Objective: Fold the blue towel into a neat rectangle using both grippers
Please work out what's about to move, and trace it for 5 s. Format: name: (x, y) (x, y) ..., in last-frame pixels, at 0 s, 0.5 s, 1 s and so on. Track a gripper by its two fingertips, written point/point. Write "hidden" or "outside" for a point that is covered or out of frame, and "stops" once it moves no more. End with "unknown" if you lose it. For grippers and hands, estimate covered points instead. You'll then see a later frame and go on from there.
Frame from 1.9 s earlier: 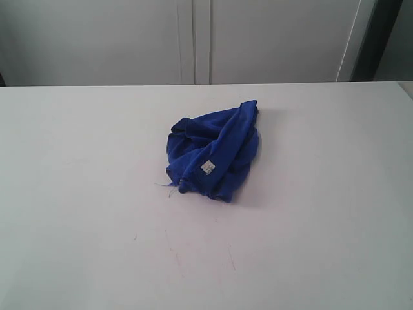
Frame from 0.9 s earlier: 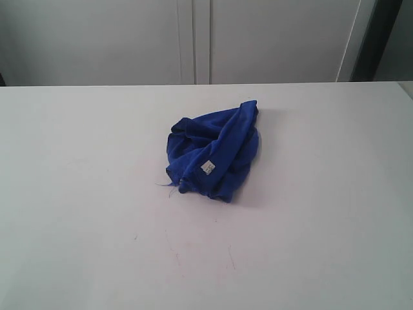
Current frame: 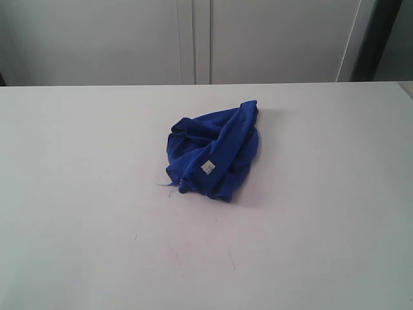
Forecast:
robot's right gripper: outside outside (381, 125)/(381, 125) (282, 124)/(282, 124) (221, 144)/(221, 144) (194, 161)/(196, 160) (191, 166)/(209, 160) (193, 176)/(211, 171) (201, 172)/(206, 171) (200, 169)/(201, 169) (195, 112)/(196, 112)

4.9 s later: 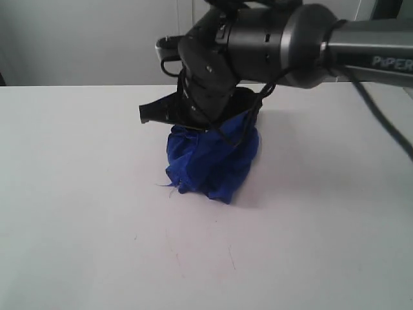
blue towel: (214, 152) (214, 136) (234, 115) (275, 129) (296, 101) (244, 122) (239, 125) (267, 137) (269, 145) (270, 149) (270, 150)
robot's right gripper: (196, 126)/(196, 126) (207, 33)/(208, 33) outside outside outside outside outside outside (325, 32)/(326, 32) (323, 30)/(324, 30) (323, 29)/(324, 29)

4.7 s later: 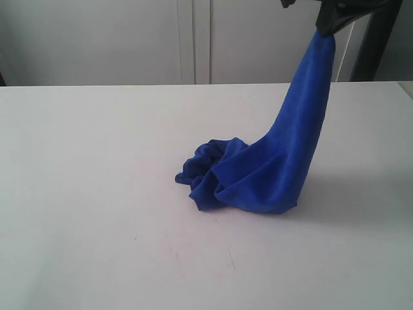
blue towel: (270, 150) (269, 150) (269, 149) (268, 148) (268, 147) (268, 145) (258, 133) (255, 120) (259, 114) (251, 128) (248, 112)
robot's left gripper: outside outside (61, 82)/(63, 81) (168, 91)/(170, 91) (202, 107)/(221, 106) (215, 120)/(227, 119) (205, 98)/(207, 97) (137, 41)/(139, 41) (115, 40)/(118, 41) (125, 45)/(127, 46) (128, 4)/(131, 6)
robot's right gripper: (324, 30)/(324, 30) (323, 29)/(324, 28) (323, 29)/(323, 29) (320, 25)/(321, 25) (320, 24)/(321, 24) (317, 17)/(318, 17) (325, 11)/(325, 11) outside outside outside outside

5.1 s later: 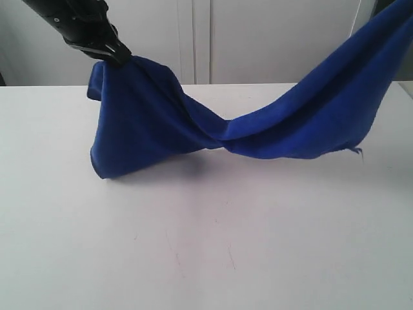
blue towel: (248, 107) (294, 141) (291, 146) (287, 150) (285, 153) (284, 152) (284, 152) (284, 152) (284, 152) (276, 153) (235, 159)
robot's left gripper: (130, 5)/(133, 6) (161, 105)/(164, 107) (169, 136)/(184, 142) (164, 114)/(196, 128) (128, 81)/(130, 82) (146, 105)/(147, 106) (138, 101)/(155, 108) (139, 114)/(159, 122) (150, 117)/(153, 118) (141, 84)/(143, 85) (74, 11)/(77, 12)
robot's right gripper: outside outside (403, 2)/(403, 1) (398, 3)/(399, 3) (396, 4)/(397, 4) (395, 2)/(396, 2) (395, 2)/(396, 2) (394, 2)/(395, 2) (394, 2)/(395, 2) (399, 9)/(400, 9) outside

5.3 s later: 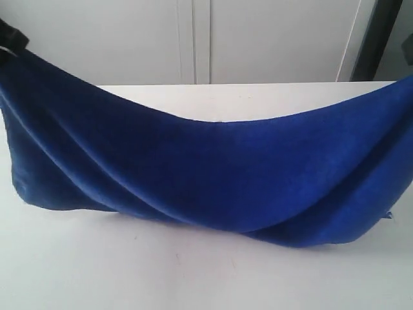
blue towel: (210, 163) (210, 174) (210, 198) (210, 239) (209, 241) (206, 226) (203, 212) stops
robot's left gripper: outside outside outside (35, 117)/(39, 117) (74, 122)/(76, 122) (69, 104)/(72, 103) (70, 104)/(72, 104) (67, 105)/(75, 103) (56, 106)/(85, 102) (48, 109)/(77, 105) (43, 105)/(73, 104)
robot's right gripper: outside outside outside (406, 153)/(407, 153) (367, 148)/(368, 148) (366, 142)/(366, 141) (353, 140)/(354, 140) (349, 140)/(350, 140) (336, 140)/(361, 138) (342, 144)/(368, 142) (343, 143)/(368, 140)

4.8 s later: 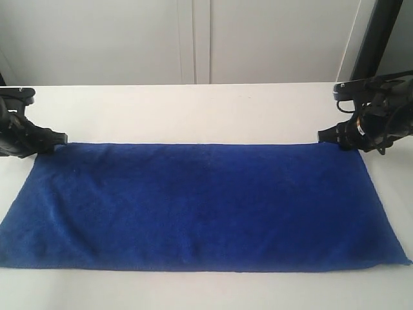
blue towel: (202, 210) (202, 210) (202, 210) (202, 210) (202, 210) (202, 210) (202, 210) (204, 210) (220, 207) (249, 205) (254, 204)
robot's left gripper: (47, 108)/(76, 106) (34, 93)/(65, 93) (15, 111)/(17, 111) outside outside stops
robot's right gripper: (342, 144)/(368, 142) (356, 129)/(383, 127) (379, 138)/(389, 138) (391, 158)/(391, 158) (363, 175)/(378, 175) (355, 189)/(380, 188) (355, 194)/(380, 194) (363, 201)/(364, 201) (396, 191)/(397, 191) outside (409, 157)/(410, 157)

